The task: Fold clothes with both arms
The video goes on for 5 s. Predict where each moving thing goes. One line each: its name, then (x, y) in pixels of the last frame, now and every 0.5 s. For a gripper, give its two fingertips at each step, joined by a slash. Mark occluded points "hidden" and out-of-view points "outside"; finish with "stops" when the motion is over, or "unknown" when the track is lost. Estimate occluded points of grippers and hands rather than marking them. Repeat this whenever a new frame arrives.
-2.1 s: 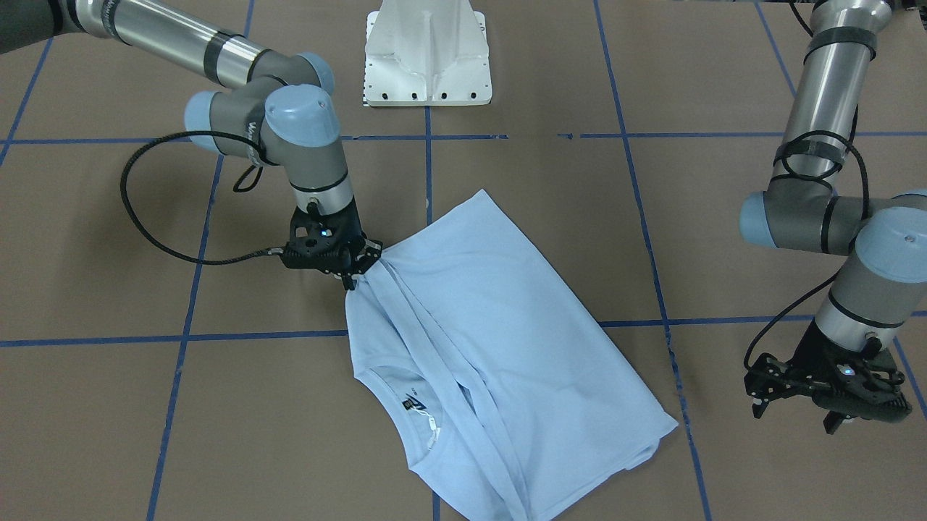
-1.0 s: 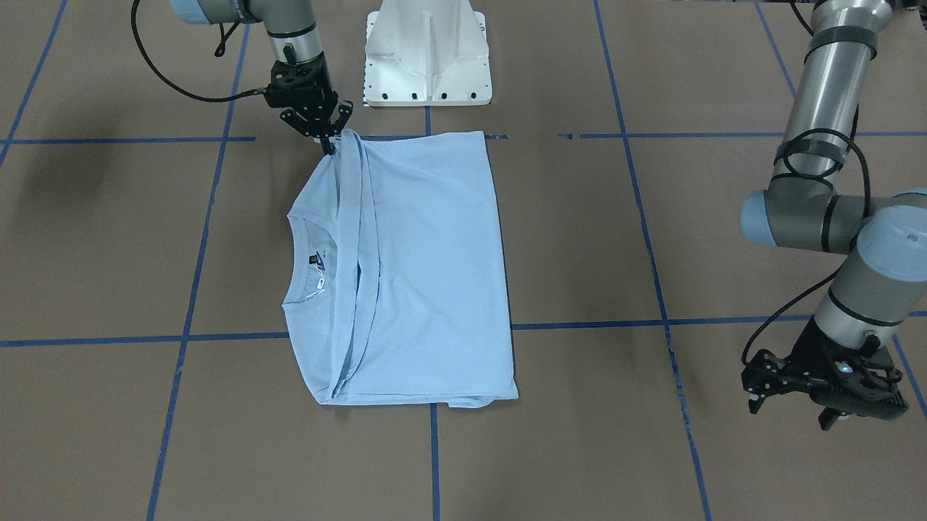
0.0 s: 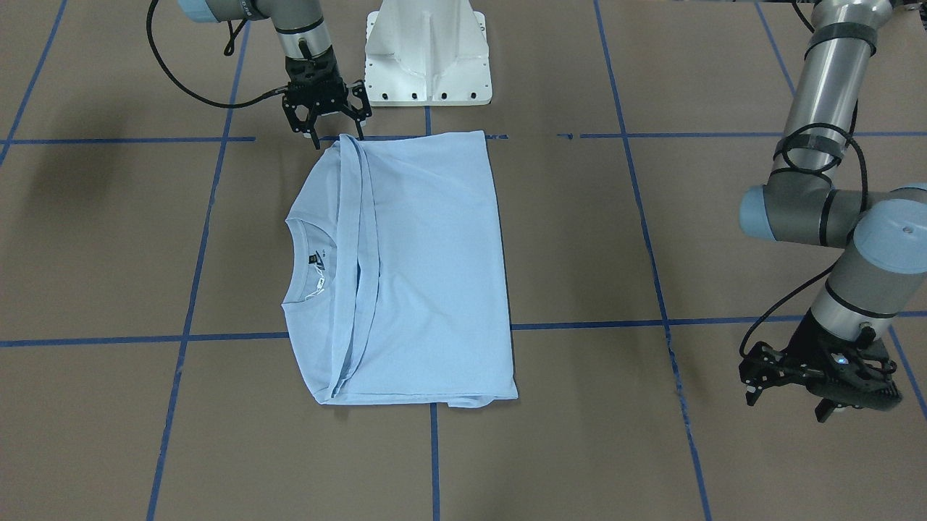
light blue t-shirt: (404, 275) (404, 275) (404, 275) (403, 273) (398, 267) (393, 261) stops
robot's right gripper: (362, 138)/(319, 148) (355, 141)/(335, 146) (358, 138)/(352, 140) (352, 137)/(351, 138) (315, 132)/(314, 132) (311, 125)/(310, 125) (337, 128)/(305, 132) (353, 159)/(310, 168) (347, 165)/(313, 171) (347, 162)/(314, 168) (346, 160)/(318, 165)

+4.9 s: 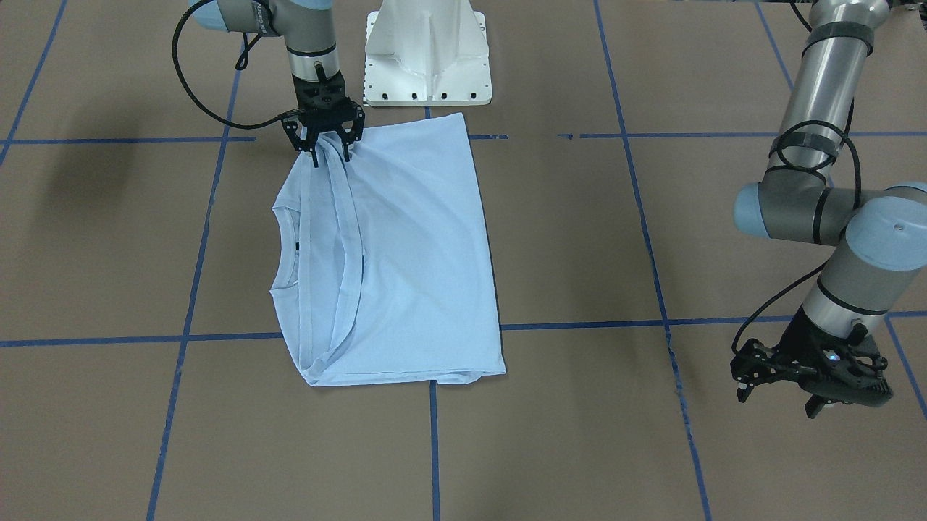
robot's left gripper: (805, 414)/(741, 399) (804, 414)/(740, 398) (804, 414)/(741, 398) (804, 414)/(740, 398) (803, 414)/(740, 398) (803, 412)/(739, 397) (781, 398)/(721, 383) (673, 294)/(626, 282) (551, 189)/(512, 177) (478, 133)/(444, 125) (455, 126)/(427, 121)
robot's right gripper: (346, 160)/(318, 166) (344, 160)/(323, 165) (334, 163)/(334, 163) (325, 162)/(325, 162) (285, 158)/(284, 158) (300, 157)/(276, 159) (331, 159)/(280, 166) (338, 158)/(288, 169) (316, 156)/(270, 169) stops

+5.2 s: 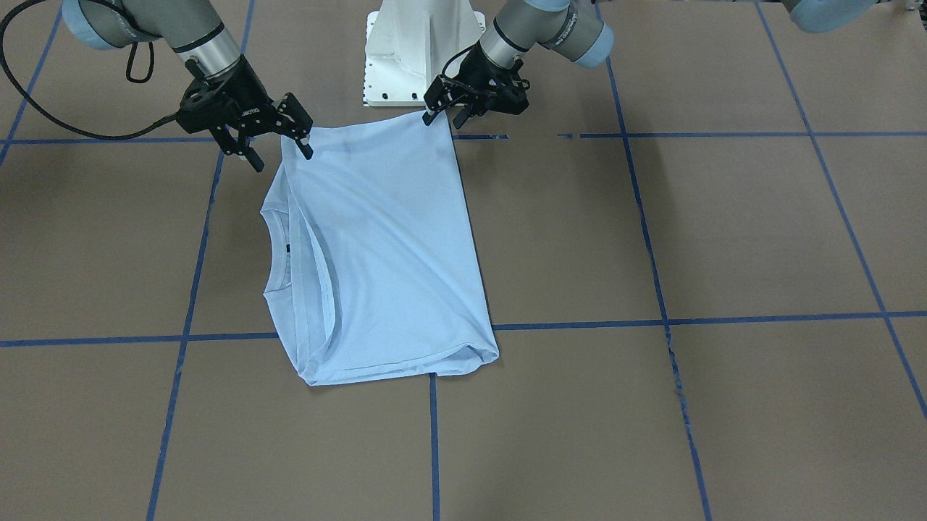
robot's left gripper: (452, 128)/(424, 124) (450, 128)/(422, 124) (447, 125)/(421, 121) (444, 121)/(420, 117) (441, 120)/(418, 116) (442, 122)/(419, 119) (441, 122)/(421, 120) (431, 123)/(431, 123) (436, 121)/(436, 121) (456, 127)/(455, 127) (454, 125)/(454, 125)
robot's right gripper: (310, 159)/(264, 170) (309, 159)/(264, 171) (309, 159)/(264, 170) (309, 159)/(264, 170) (309, 159)/(264, 170) (309, 159)/(264, 170) (308, 159)/(263, 170) (303, 162)/(261, 167) (307, 153)/(272, 149) (318, 135)/(287, 124) (325, 139)/(296, 124)

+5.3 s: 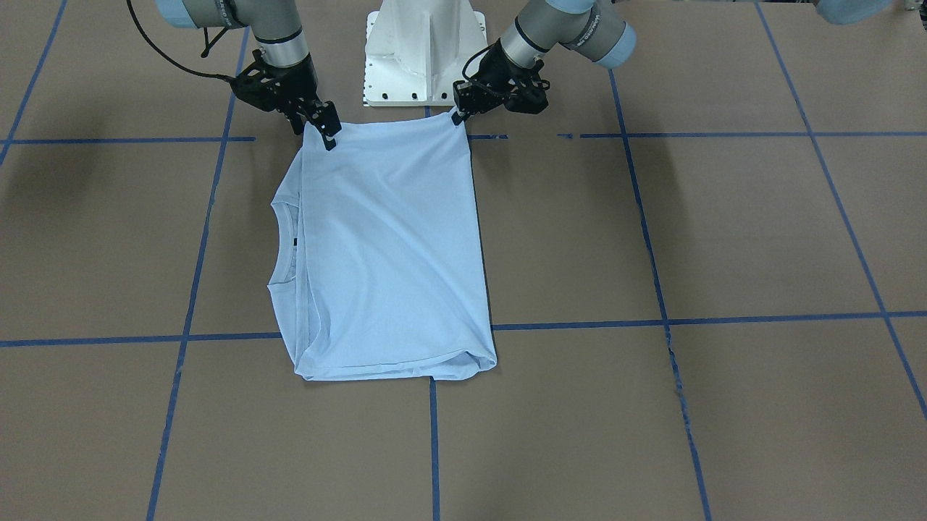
light blue t-shirt: (384, 250) (384, 250) (387, 243) (391, 235) (401, 214) (410, 198) (413, 230) (414, 249) (414, 263) (414, 270) (414, 271)
robot's left gripper: (454, 124)/(453, 124) (454, 124)/(453, 124) (453, 123)/(452, 123) (456, 95)/(455, 95) (467, 40)/(467, 40) (463, 58)/(462, 58) (470, 130)/(470, 130) (480, 200)/(480, 200) (495, 250)/(494, 250) (504, 283)/(503, 283) (506, 306)/(506, 306)
robot's right gripper: (331, 149)/(302, 135) (329, 154)/(305, 143) (320, 152)/(317, 151) (324, 136)/(323, 136) (320, 92)/(319, 91) (338, 111)/(336, 110) (346, 180)/(345, 179) (353, 262)/(352, 261) (350, 291)/(349, 290) (345, 296)/(344, 295) (341, 300)/(340, 299)

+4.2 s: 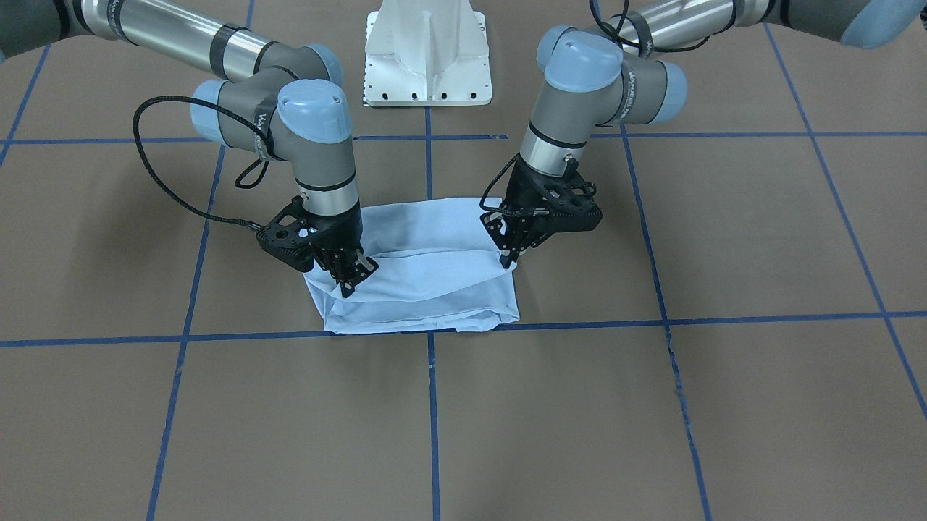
robot's left gripper: (505, 266)/(504, 266) (504, 300)/(504, 300) (507, 307)/(505, 307) (548, 296)/(514, 293) (580, 291)/(530, 284) (579, 291)/(529, 283) (579, 290)/(529, 283) (578, 290)/(529, 282) (578, 289)/(528, 280) (558, 290)/(510, 285) (518, 289)/(470, 286)
robot's right gripper: (348, 294)/(346, 293) (343, 298)/(341, 298) (340, 301)/(338, 300) (365, 301)/(331, 289) (393, 273)/(341, 268) (409, 257)/(358, 259) (408, 270)/(358, 272) (390, 300)/(338, 301) (367, 369)/(308, 366) (335, 414)/(267, 411) (334, 412)/(265, 411)

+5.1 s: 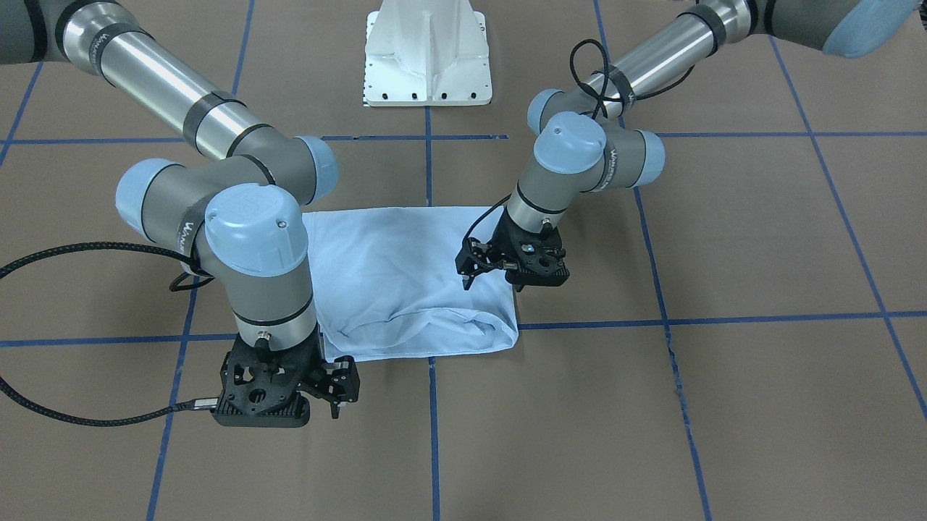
light blue t-shirt: (410, 282) (415, 286) (425, 291) (437, 297) stops
robot's left gripper: (514, 290)/(467, 287) (507, 309)/(459, 309) (556, 347)/(508, 354) (584, 368)/(535, 378) (563, 363)/(514, 374) (534, 367)/(513, 374) (525, 367)/(510, 372) (529, 366)/(506, 374) (531, 367)/(505, 377) (534, 374)/(512, 383) (525, 378)/(524, 379)

